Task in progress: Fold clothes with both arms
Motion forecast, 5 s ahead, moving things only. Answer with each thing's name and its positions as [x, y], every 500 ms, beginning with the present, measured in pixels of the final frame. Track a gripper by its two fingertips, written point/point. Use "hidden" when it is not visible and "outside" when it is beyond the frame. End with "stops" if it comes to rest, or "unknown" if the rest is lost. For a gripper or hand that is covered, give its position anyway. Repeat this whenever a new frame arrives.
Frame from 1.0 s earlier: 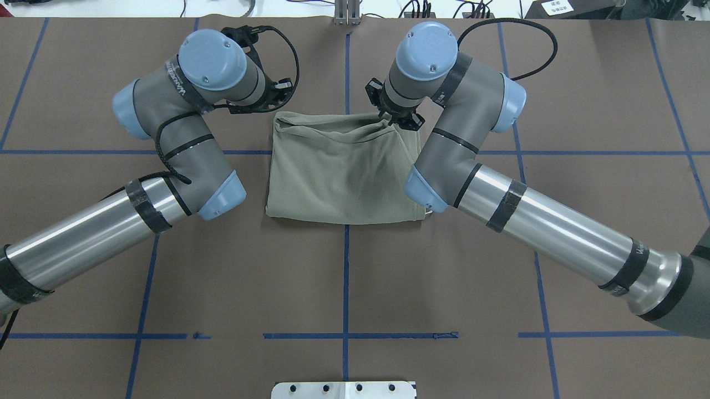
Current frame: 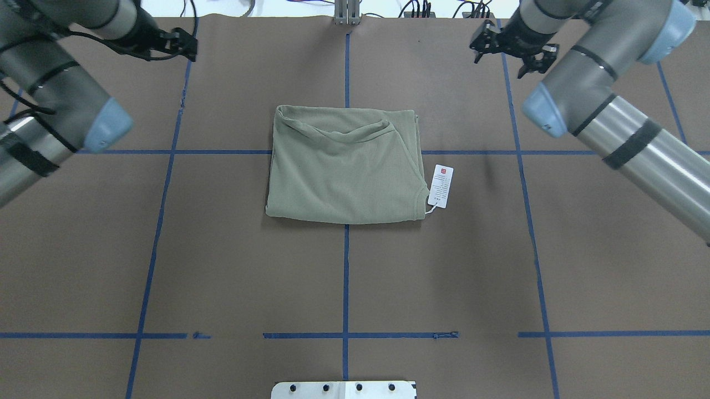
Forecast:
robot's left gripper: [149, 56]/[191, 57] outside/[24, 51] outside outside outside outside outside outside outside outside outside
robot's right gripper: [479, 63]/[518, 77] [636, 67]/[687, 64] outside outside outside outside outside outside outside stops

